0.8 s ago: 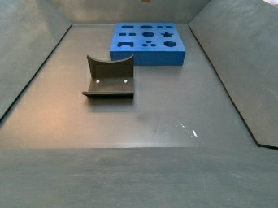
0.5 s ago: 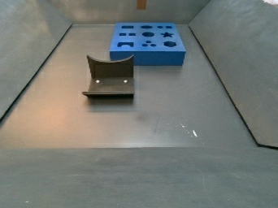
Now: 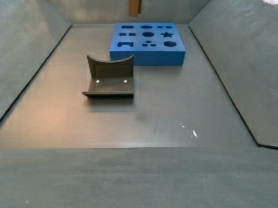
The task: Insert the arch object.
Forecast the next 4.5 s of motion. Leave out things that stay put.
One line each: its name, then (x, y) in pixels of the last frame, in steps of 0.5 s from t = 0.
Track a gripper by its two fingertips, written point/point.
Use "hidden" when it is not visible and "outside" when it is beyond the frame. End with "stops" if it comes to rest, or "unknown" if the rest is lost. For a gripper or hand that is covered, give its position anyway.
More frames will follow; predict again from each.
brown arch peg: (135, 8) (135, 9) (133, 10) (130, 13) (130, 18) (125, 22) (127, 23) (131, 26) (132, 29) (133, 31)
blue board with shaped holes: (148, 44) (148, 44) (148, 44) (148, 44) (148, 44) (148, 44) (150, 44) (154, 46) (155, 46) (156, 46)
robot gripper: outside outside outside outside outside (117, 8)/(118, 6) (119, 12)/(120, 9) (123, 20)/(123, 17) (124, 27)/(125, 24) (126, 30)/(127, 27)

